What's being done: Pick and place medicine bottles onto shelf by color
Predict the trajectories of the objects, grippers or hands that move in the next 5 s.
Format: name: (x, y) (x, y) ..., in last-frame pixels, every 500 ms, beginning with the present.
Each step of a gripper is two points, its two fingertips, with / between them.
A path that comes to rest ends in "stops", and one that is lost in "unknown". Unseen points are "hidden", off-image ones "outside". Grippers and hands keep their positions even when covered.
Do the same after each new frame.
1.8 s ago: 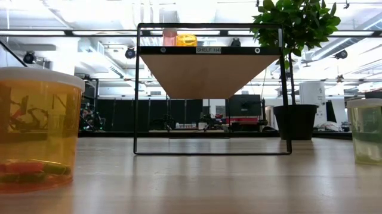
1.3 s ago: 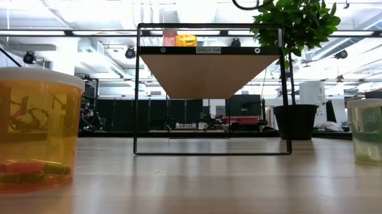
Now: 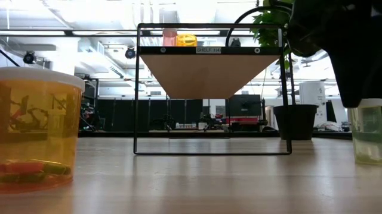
green medicine bottle: (375, 131) (368, 81) (361, 31) (334, 9) (279, 29) (223, 49) hidden hidden hidden hidden hidden
robot's right gripper: (358, 108)/(376, 115) (365, 113)/(375, 117) outside outside (247, 24)/(252, 28) (218, 50)/(223, 53) (210, 60)/(215, 63) (210, 60)/(216, 64) (208, 32)/(214, 39) outside outside

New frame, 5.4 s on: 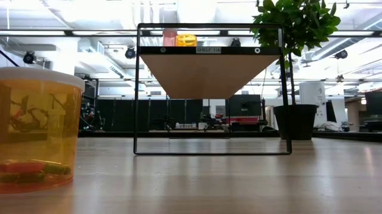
pale yellow medicine bottle: (56, 127) (56, 127) (56, 127) (56, 127) (56, 127) (56, 127) (64, 79) (64, 33) (53, 6) hidden hidden
robot's left gripper: outside (81, 61)/(86, 51) (64, 107)/(73, 103) (60, 117)/(69, 113) (57, 122)/(63, 120) (60, 121)/(63, 120) (50, 82)/(49, 78) (66, 33)/(64, 24) (55, 3)/outside outside outside

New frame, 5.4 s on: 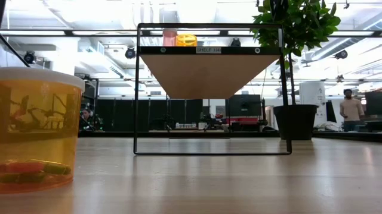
robot's left gripper: outside (150, 52)/(151, 49) (161, 61)/(162, 60) (170, 63)/(171, 61) (173, 64)/(175, 62) (173, 66)/(174, 65) (174, 67)/(175, 66) (173, 71)/(174, 70) (174, 72)/(175, 70) (176, 72)/(177, 70) (174, 67)/(176, 64)

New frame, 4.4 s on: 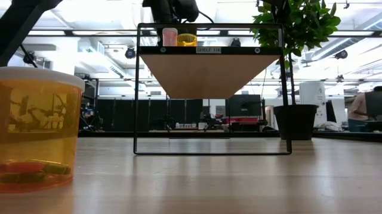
blue medicine bottle: hidden hidden hidden hidden hidden hidden hidden hidden (294, 7) (245, 34) (232, 46)
robot's left gripper: (175, 72)/(177, 70) (175, 71)/(178, 68) (164, 37)/(166, 33) outside outside outside outside outside outside outside outside
robot's right gripper: outside outside outside outside outside outside outside outside outside (242, 29)/(247, 33) (226, 49)/(231, 52)

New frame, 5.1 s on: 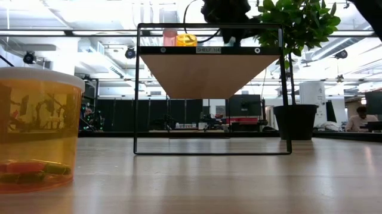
blue medicine bottle: (231, 48) (240, 52) (238, 53) (235, 53) hidden hidden hidden hidden hidden hidden hidden
robot's left gripper: outside outside outside outside outside outside outside outside outside outside (80, 25)/outside
robot's right gripper: (228, 46)/(232, 50) (237, 51)/(242, 54) (233, 52)/(239, 55) (230, 52)/(237, 56) (229, 51)/(238, 56) outside outside outside outside outside outside

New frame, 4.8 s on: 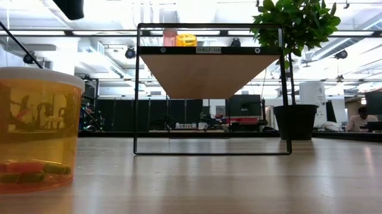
large orange medicine bottle: (33, 130) (33, 130) (33, 130) (37, 130) (33, 100) (19, 55) hidden (224, 17) (225, 23) (226, 33) (227, 37)
robot's left gripper: (72, 13)/outside (88, 43)/outside (74, 68)/(8, 29) (67, 93)/(8, 74) (63, 91)/(21, 77) outside outside outside (213, 23)/(223, 12) (213, 25)/(223, 15) (212, 29)/(225, 17)

